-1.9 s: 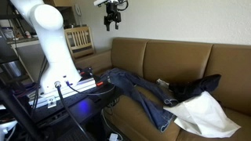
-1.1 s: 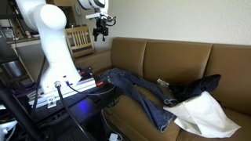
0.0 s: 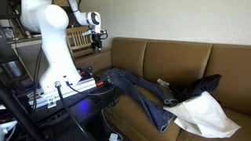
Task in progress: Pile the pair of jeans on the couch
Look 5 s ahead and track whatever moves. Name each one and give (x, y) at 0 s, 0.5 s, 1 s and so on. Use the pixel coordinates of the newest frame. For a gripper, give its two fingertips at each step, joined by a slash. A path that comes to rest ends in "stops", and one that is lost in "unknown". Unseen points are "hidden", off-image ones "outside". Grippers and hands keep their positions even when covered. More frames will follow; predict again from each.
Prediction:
blue jeans: (138, 92) (138, 92) (138, 92) (138, 92) (138, 92) (138, 92) (138, 92) (138, 92) (138, 92) (138, 90) (134, 83)
gripper: (100, 53)/(95, 53) (107, 66)/(105, 65) (107, 67)/(106, 65) (112, 72)/(113, 69) (116, 72)/(117, 68) (118, 75)/(120, 71) (122, 77)/(124, 73) (124, 76)/(125, 74) (124, 76)/(125, 75) (126, 70)/(126, 69) (124, 58)/(124, 57)

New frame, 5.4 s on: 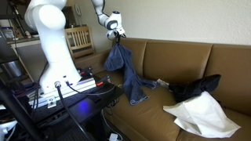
blue jeans: (127, 73) (119, 66) (111, 58) (104, 50) (107, 45) (104, 44) (97, 45) (97, 47) (98, 50) (101, 54) (105, 54)
gripper: (119, 45)/(119, 44) (110, 30)/(110, 29) (103, 31)/(103, 30) (97, 24)/(97, 22) (102, 14)/(102, 12) (96, 15)/(96, 13) (87, 12)/(86, 11) (86, 13)/(85, 11) (87, 20)/(86, 19) (93, 27)/(92, 26) (96, 27)/(95, 26)

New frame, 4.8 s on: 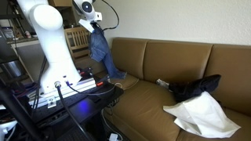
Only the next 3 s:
blue jeans: (104, 54) (106, 54) (116, 56) (119, 57) (122, 61) (121, 65) (119, 69)
gripper: (96, 26)/(94, 25) (97, 27)/(96, 26) (113, 30)/(112, 29) (116, 35)/(114, 35) (121, 42)/(120, 42) (116, 48)/(115, 48) (111, 53)/(109, 52)

